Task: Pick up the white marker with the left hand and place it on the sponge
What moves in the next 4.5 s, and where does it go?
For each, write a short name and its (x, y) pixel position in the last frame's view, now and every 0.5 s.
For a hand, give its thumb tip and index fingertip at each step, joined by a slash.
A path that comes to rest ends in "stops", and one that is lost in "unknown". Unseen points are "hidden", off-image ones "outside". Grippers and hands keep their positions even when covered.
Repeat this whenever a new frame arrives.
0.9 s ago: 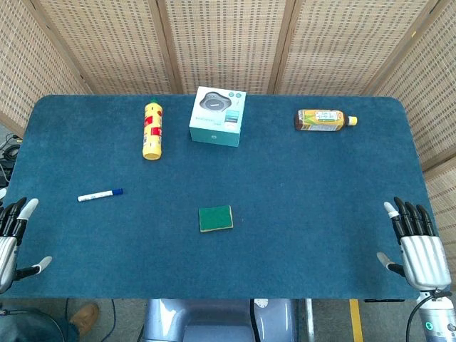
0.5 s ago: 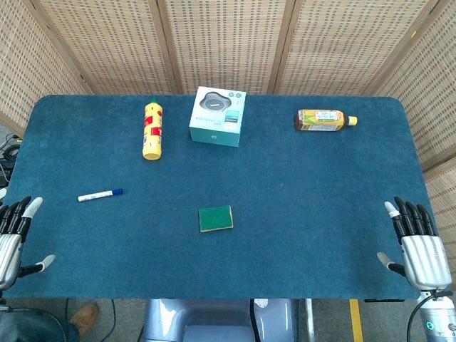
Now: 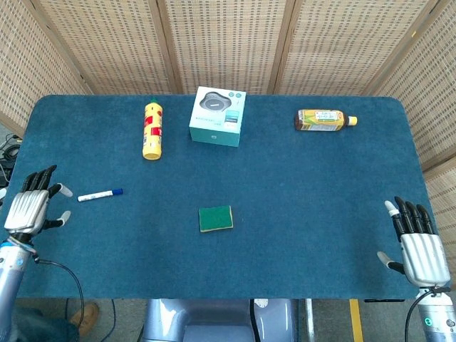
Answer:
white marker with blue cap: (100, 195) (100, 195) (100, 195) (100, 195) (104, 193) (126, 190) (175, 186) (207, 193) (211, 201) (211, 202)
left robot hand: (69, 212)/(71, 195) (88, 198)/(92, 189) (97, 197)/(100, 189) (102, 198)/(104, 191) (108, 196)/(109, 190) (130, 193)/(131, 186) (177, 191)/(178, 183) (209, 197)/(211, 190) (214, 203)/(218, 181) (199, 194)/(202, 153)
right robot hand: (378, 252)/(386, 202) (380, 253)/(387, 202) (379, 254)/(385, 203) (380, 254)/(386, 203) (380, 254)/(388, 203) (382, 253)/(391, 202) (388, 252)/(398, 201) (397, 250)/(411, 200) (398, 250)/(413, 199) (395, 250)/(409, 199)

